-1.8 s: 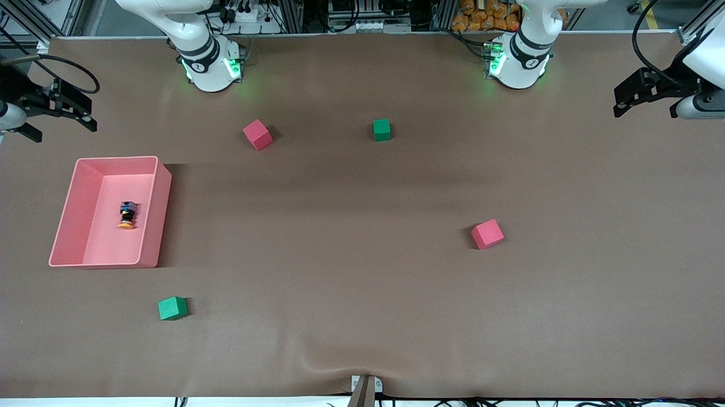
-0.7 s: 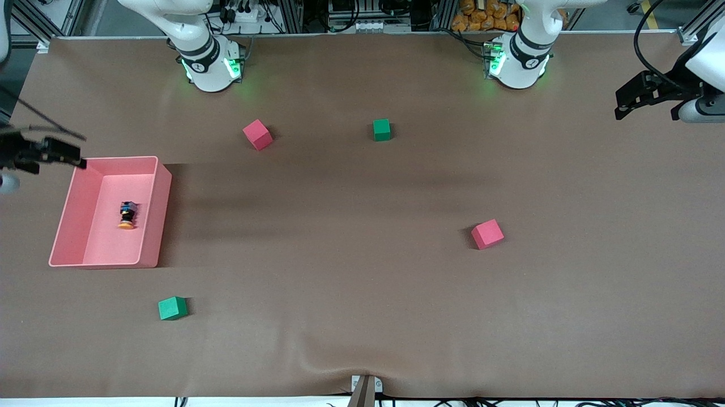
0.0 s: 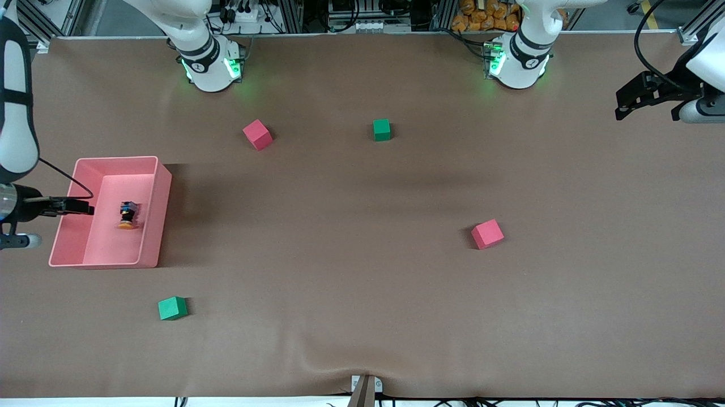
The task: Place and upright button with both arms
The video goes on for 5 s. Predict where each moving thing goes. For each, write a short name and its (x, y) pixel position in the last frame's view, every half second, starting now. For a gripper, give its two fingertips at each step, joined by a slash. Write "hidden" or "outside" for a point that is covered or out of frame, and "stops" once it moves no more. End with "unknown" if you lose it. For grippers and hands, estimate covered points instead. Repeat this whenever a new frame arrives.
black push button with orange cap: (127, 215) (127, 215) (127, 215) (128, 215) (132, 214) (136, 213) (167, 214) (294, 217) (365, 209) (376, 205) (379, 203)
robot's left gripper: (619, 117)/(671, 116) (619, 117)/(672, 116) (619, 120)/(671, 120) (617, 120)/(669, 120) (617, 120)/(669, 119) (618, 119)/(670, 119) (619, 120)/(671, 119) (628, 122)/(679, 120) (633, 124)/(684, 122) (626, 135)/(676, 133) (593, 150)/(640, 151)
robot's right gripper: (56, 212)/(90, 211) (81, 215)/(112, 213) (100, 218)/(128, 216) (113, 221)/(135, 219) (121, 221)/(131, 221) (92, 220)/(103, 219) (163, 222)/(175, 220) (293, 228)/(305, 227) (360, 213)/(370, 212) (374, 211)/(384, 210) (362, 218)/(392, 215)

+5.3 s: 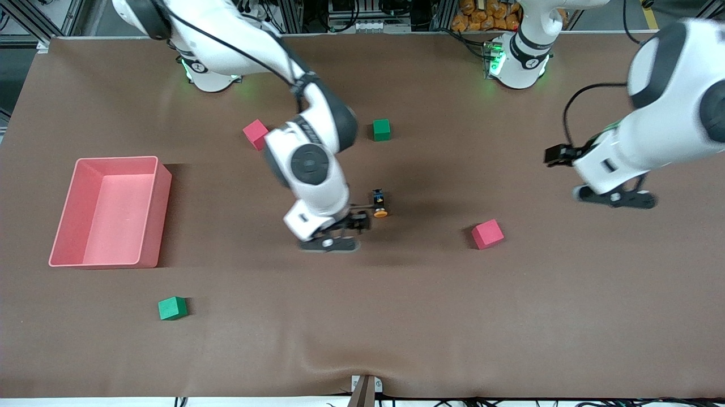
black push button with orange cap: (379, 203) (379, 203) (379, 203) (379, 203) (379, 203) (379, 203) (379, 203) (379, 204) (377, 208) (375, 211) (371, 216)
robot's left gripper: (552, 163)/(595, 168) (474, 172)/(510, 175) (418, 179)/(451, 179) (385, 198)/(416, 196) (370, 203)/(397, 202) (368, 204)/(393, 202) (369, 205)/(389, 203) (368, 204)/(386, 202) (372, 204)/(382, 202) (370, 206)/(380, 205) (362, 218)/(373, 217)
robot's right gripper: (325, 231)/(359, 231) (200, 229)/(237, 241) (110, 199)/(145, 215) (42, 148)/(87, 156) (55, 135)/(100, 138) (27, 134)/(79, 135) stops

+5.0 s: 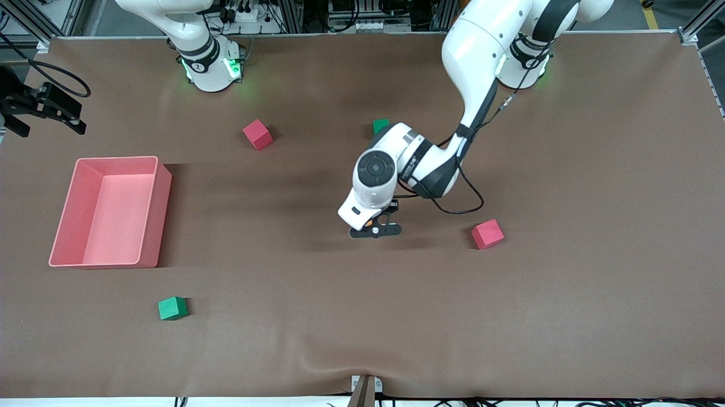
black push button with orange cap: (373, 215) (351, 229) (329, 243) (321, 238) (320, 233) (322, 230) (324, 229) stops
robot's left gripper: (364, 216)/(374, 215) (337, 244)/(349, 244) (321, 245)/(332, 246) (318, 242)/(329, 244) (313, 232)/(323, 234) (318, 229)/(328, 230) (321, 230)/(331, 230) (321, 229)/(331, 230) (323, 228)/(334, 228) (309, 214)/(338, 215) (301, 194)/(330, 191)

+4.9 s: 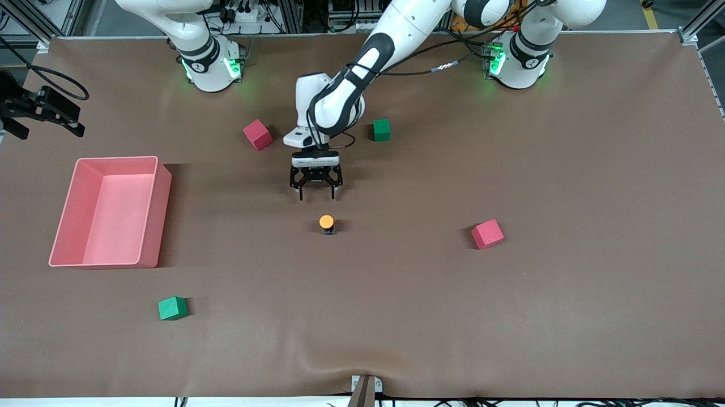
robot's left gripper: (302, 199)/(331, 197) (301, 173)/(331, 167) (326, 162)/(362, 154) (399, 154)/(442, 146) (491, 154)/(540, 148) (569, 164)/(621, 158) (605, 165)/(657, 161) (626, 150)/(679, 150) (625, 135)/(676, 135) (620, 120)/(671, 119) (617, 102)/(668, 103)

